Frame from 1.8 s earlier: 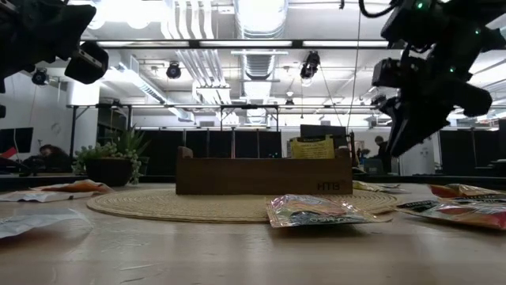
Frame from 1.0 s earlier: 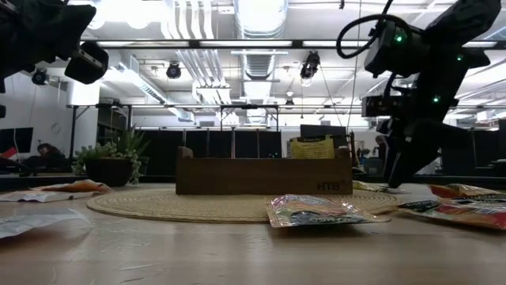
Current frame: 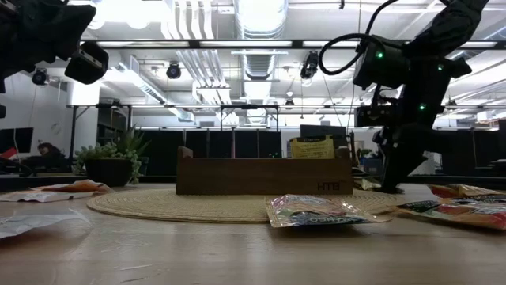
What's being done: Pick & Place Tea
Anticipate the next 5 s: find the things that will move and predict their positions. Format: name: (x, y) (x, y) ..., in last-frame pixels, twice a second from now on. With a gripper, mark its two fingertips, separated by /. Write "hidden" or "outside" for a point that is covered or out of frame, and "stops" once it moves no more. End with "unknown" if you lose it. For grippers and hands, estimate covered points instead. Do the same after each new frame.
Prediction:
yellow tea packet: (367, 184) (368, 173) (360, 143) (352, 100) (337, 98) (324, 117) (319, 131) (322, 141) (321, 143) (321, 146) (322, 151)
yellow tea packet: (313, 161) (313, 161) (313, 161) (313, 161) (313, 161) (313, 161) (312, 164) (311, 172) stops
robot's right gripper: (387, 195)/(387, 195) (371, 163)/(371, 163) (364, 129)/(364, 129) (365, 80)/(365, 80) (342, 78)/(342, 78) (327, 94)/(327, 94) (324, 112)/(324, 112) (325, 121)/(325, 121) (325, 121)/(325, 121) (324, 123)/(323, 124) (328, 112)/(324, 118)

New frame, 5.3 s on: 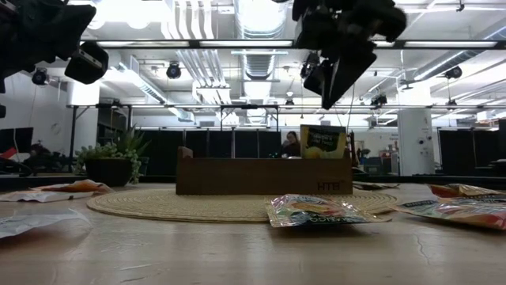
wooden tea box: (264, 173) (264, 173) (264, 173) (264, 173) (264, 173) (264, 173) (262, 172) (262, 165) (266, 164) (274, 174) (274, 174)
yellow tea packet: (322, 151) (323, 151) (321, 164) (320, 170) (319, 170) (319, 171) (316, 167) (314, 158) (316, 157) (319, 165) (319, 165)
yellow tea packet: (311, 172) (311, 172) (311, 172) (311, 172) (311, 172) (311, 172) (309, 169) (308, 161) (311, 161) (318, 169) (318, 168)
robot's right gripper: (334, 100)/(328, 107) (342, 137)/(336, 140) (321, 135)/(318, 135) (313, 133)/(308, 135) (317, 152)/(311, 156) (320, 163)/(316, 166) (318, 163)/(318, 164) (315, 152)/(314, 152) (321, 150)/(320, 151) (331, 158)/(330, 159) (328, 158)/(328, 158)

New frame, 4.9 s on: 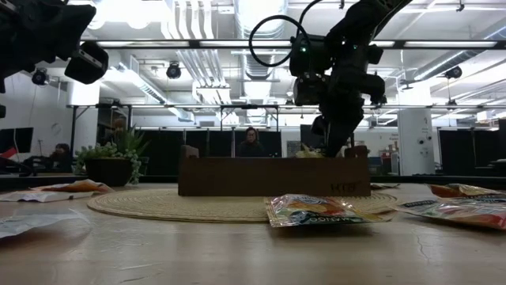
robot's right gripper: (329, 159)/(329, 159) (328, 156)/(328, 156) (327, 150)/(327, 150) (329, 151)/(329, 151) (334, 153)/(333, 153) (340, 135)/(334, 137) (364, 127)/(356, 130) (373, 170)/(362, 164) (371, 188)/(363, 180) (371, 188)/(369, 184) (367, 181)/(367, 181)

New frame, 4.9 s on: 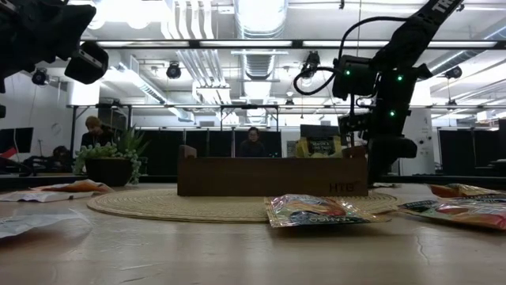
yellow tea packet: (370, 186) (361, 165) (370, 185) (372, 189) (372, 189) (371, 189) (372, 173) (369, 139) (355, 122) (340, 128) (324, 134)
robot's right gripper: (370, 184)/(370, 184) (359, 148)/(359, 148) (360, 110)/(360, 110) (373, 129)/(372, 130) (384, 165)/(375, 169) (386, 193)/(373, 190) (385, 187)/(384, 187) (374, 139)/(373, 139) (354, 114)/(353, 114) (335, 120)/(334, 120) (326, 126)/(325, 126)

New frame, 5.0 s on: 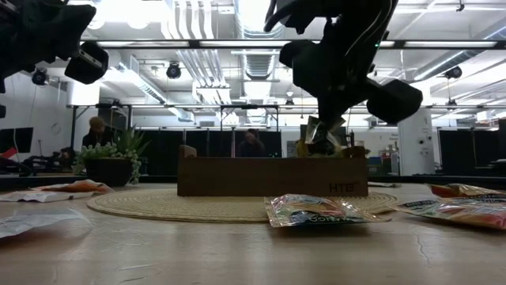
yellow tea packet: (324, 134) (319, 143) (319, 162) stops
robot's right gripper: (326, 126)/(325, 126) (334, 127)/(323, 120) (338, 114)/(322, 104) (348, 92)/(337, 86) (343, 95)/(339, 94) (367, 102)/(362, 103) (357, 114)/(352, 115) (351, 136)/(346, 136) (351, 141)/(347, 143) (347, 142)/(342, 143) (344, 149)/(341, 150)

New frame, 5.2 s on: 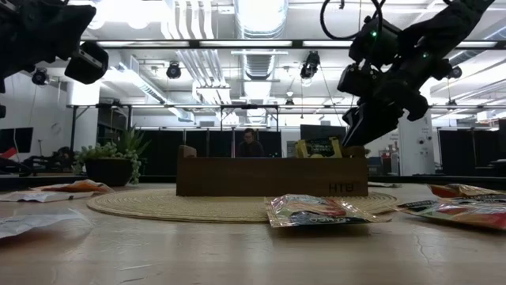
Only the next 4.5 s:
yellow tea packet: (319, 162) (318, 162) (319, 134) (323, 96) (319, 117) (320, 129) (324, 144) (327, 160) stops
robot's right gripper: (344, 153)/(341, 154) (333, 155)/(333, 155) (329, 119)/(329, 119) (336, 82)/(336, 82) (333, 108)/(333, 108) (331, 117)/(331, 117) (334, 119)/(333, 120) (333, 111)/(328, 115) (365, 96)/(354, 105) (384, 143)/(383, 143)

